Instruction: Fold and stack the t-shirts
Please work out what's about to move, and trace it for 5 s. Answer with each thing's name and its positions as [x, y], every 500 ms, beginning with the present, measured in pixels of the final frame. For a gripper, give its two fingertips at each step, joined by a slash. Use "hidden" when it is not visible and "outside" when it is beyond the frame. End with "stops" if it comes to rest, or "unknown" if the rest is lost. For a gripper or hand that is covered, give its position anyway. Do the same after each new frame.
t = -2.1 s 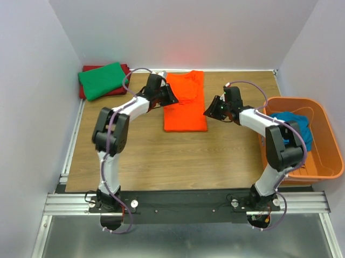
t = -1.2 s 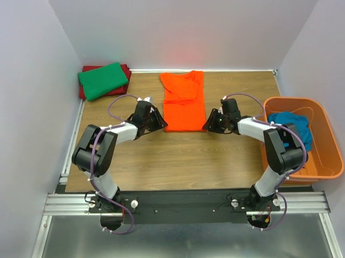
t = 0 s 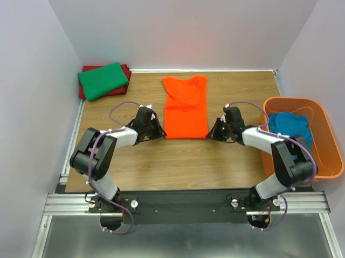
orange t-shirt: [186, 108] [189, 126] [189, 134] stops
robot's left gripper: [166, 134]/[166, 134] [172, 160]/[172, 160] [168, 150]/[170, 149] [169, 122]/[169, 122] stops
robot's right gripper: [207, 137]/[207, 137] [209, 163]/[209, 163] [206, 151]/[213, 154] [176, 96]/[182, 95] [170, 101]/[175, 99] [170, 102]/[175, 101] [173, 102]/[173, 102] [182, 96]/[182, 96] [186, 103]/[186, 103] [183, 103]/[183, 103] [183, 100]/[184, 100]

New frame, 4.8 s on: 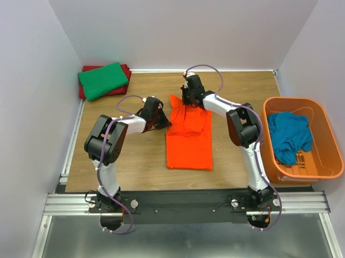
robot's left gripper: [171, 124]/[171, 124] [174, 106]/[174, 106] [175, 101]/[175, 101] [173, 106]/[174, 106] [171, 104]/[175, 103] [164, 94]/[169, 93] [161, 133]/[165, 132] [161, 159]/[167, 157] [166, 168]/[172, 167] [167, 168]/[171, 167] [170, 165]/[170, 165]
robot's right gripper: [183, 101]/[183, 101] [181, 94]/[186, 94] [189, 95]/[194, 94] [201, 107]/[206, 108] [204, 108]/[209, 109] [205, 117]/[210, 119] [210, 154]/[214, 156] [211, 165]/[215, 168] [210, 167]/[213, 169] [209, 167]/[211, 168] [210, 169]/[210, 169]

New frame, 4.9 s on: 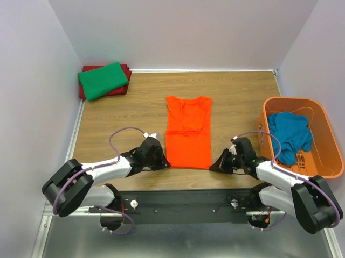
orange t-shirt: [189, 133] [190, 136] [191, 135] [191, 128] [191, 118] [191, 109] [187, 108] [190, 140] [192, 142] [189, 134] [184, 126]
robot's left gripper: [170, 165]/[170, 165] [170, 168]/[170, 168] [171, 165]/[171, 165] [174, 138]/[174, 138] [178, 107]/[178, 107] [175, 94]/[175, 94] [172, 107]/[172, 107] [174, 137]/[174, 137] [172, 128]/[172, 128] [168, 118]/[168, 118] [164, 110]/[164, 110]
robot's right gripper: [210, 168]/[210, 168] [212, 172]/[212, 172] [214, 166]/[214, 166] [215, 137]/[215, 137] [210, 106]/[210, 106] [208, 93]/[208, 93] [203, 103]/[203, 103] [212, 133]/[212, 133] [217, 124]/[217, 124] [211, 112]/[211, 112] [208, 105]/[208, 105]

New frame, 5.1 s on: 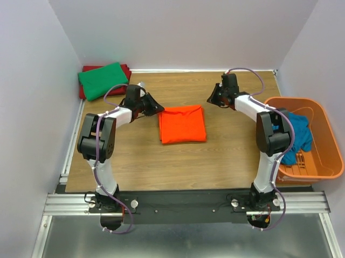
robot's left gripper: [162, 109]/[163, 108] [157, 103]/[158, 102] [170, 113]/[170, 113] [163, 108]/[163, 108] [159, 96]/[159, 96] [171, 108]/[171, 108] [166, 111]/[166, 111] [159, 108]/[160, 108] [156, 115]/[162, 112] [160, 117]/[167, 115] [161, 117]/[167, 114]
robot's right gripper: [208, 101]/[209, 101] [197, 106]/[202, 107] [183, 115]/[186, 115] [186, 107]/[188, 108] [187, 106]/[189, 107] [188, 101]/[190, 102] [191, 111]/[192, 112] [195, 108]/[196, 110] [195, 102]/[197, 104] [184, 121]/[186, 122] [184, 134]/[186, 135]

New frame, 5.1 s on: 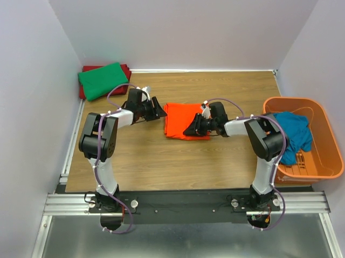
orange t-shirt: [187, 121] [188, 122] [189, 122] [187, 117] [169, 91] [147, 82] [132, 73] [126, 64] [114, 58] [108, 68] [107, 77]
robot's left gripper: [160, 117]/[167, 114] [163, 116]/[170, 115] [166, 115]/[173, 114] [175, 116]/[175, 116] [161, 80]/[161, 80] [135, 69]/[135, 69] [128, 62]/[128, 62] [117, 51]/[117, 51] [107, 43]/[107, 43] [98, 66]/[99, 65] [73, 64]/[80, 56]
robot's right gripper: [184, 133]/[186, 134] [183, 126]/[185, 127] [185, 116]/[187, 116] [186, 115]/[188, 116] [190, 118]/[193, 119] [191, 121]/[194, 121] stops

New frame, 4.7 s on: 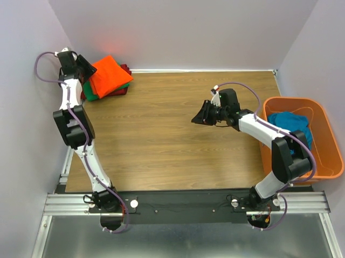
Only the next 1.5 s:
robot's left gripper: [89, 74]/[95, 69] [75, 62]/[82, 56] [127, 84]/[135, 79] [163, 110]/[172, 110]
robot's right gripper: [192, 121]/[194, 122] [192, 120]/[195, 121] [196, 117]/[199, 118] [207, 115]/[211, 116]

